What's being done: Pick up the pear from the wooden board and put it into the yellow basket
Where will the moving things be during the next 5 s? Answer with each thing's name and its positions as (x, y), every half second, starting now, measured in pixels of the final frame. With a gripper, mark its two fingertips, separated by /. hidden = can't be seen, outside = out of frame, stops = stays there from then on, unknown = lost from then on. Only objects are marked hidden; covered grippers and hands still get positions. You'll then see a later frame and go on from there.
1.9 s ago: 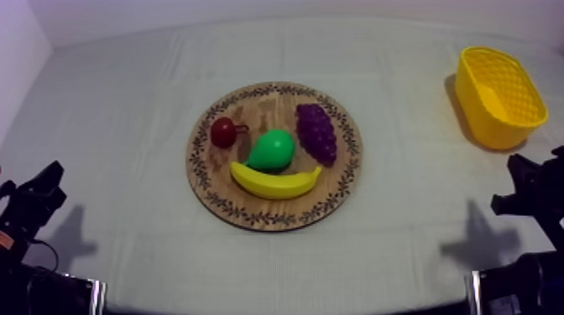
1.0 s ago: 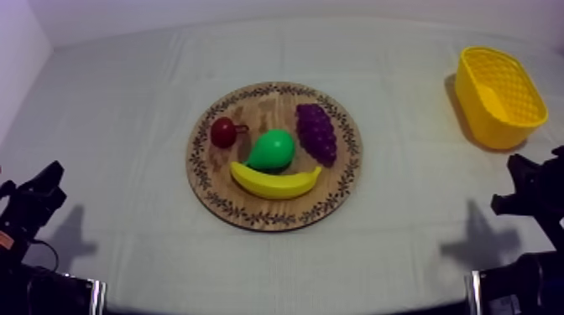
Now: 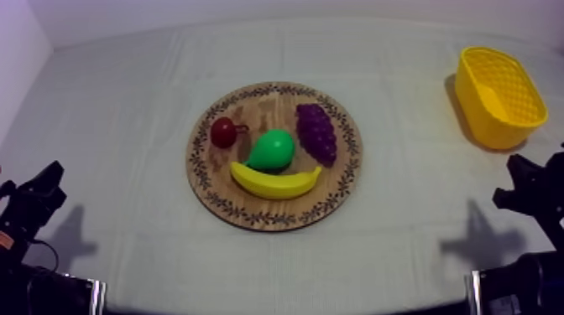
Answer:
green toy pear: (272, 150) (272, 150) (272, 150) (272, 150) (272, 150) (272, 150) (272, 150) (272, 150) (272, 151) (271, 151) (276, 135)
right gripper: (509, 161)/(515, 155) outside outside outside (377, 20)/(377, 6) (361, 52)/(355, 17) (332, 96)/(316, 39) (305, 133)/(284, 89) (285, 162)/(263, 127) (274, 171)/(262, 134) (272, 153)/(268, 123)

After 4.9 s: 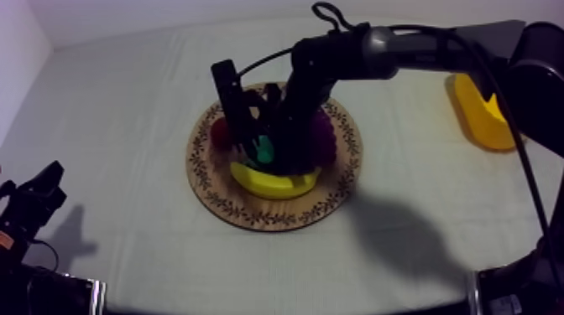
green toy pear: (271, 151) (296, 70) (317, 5) hidden hidden (510, 85) (500, 102) (501, 109) (506, 111) stops
right gripper: (266, 170)/(264, 138) (294, 87)/(284, 65) (316, 21)/(300, 6) outside outside (492, 83)/(488, 62) (484, 95)/(480, 75) (488, 86)/(482, 65) (496, 55)/(485, 37) (505, 69)/(502, 58) (511, 100)/(514, 93)

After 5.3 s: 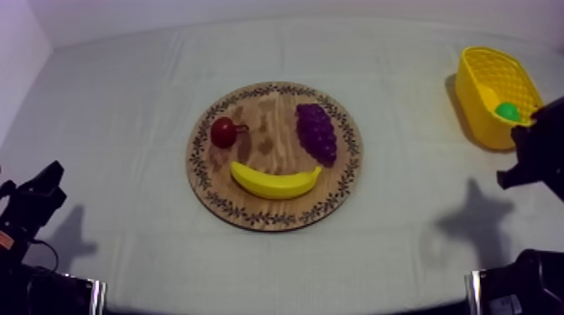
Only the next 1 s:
right gripper: (511, 134)/(516, 127) (508, 158)/(514, 151) (506, 160)/(513, 154)

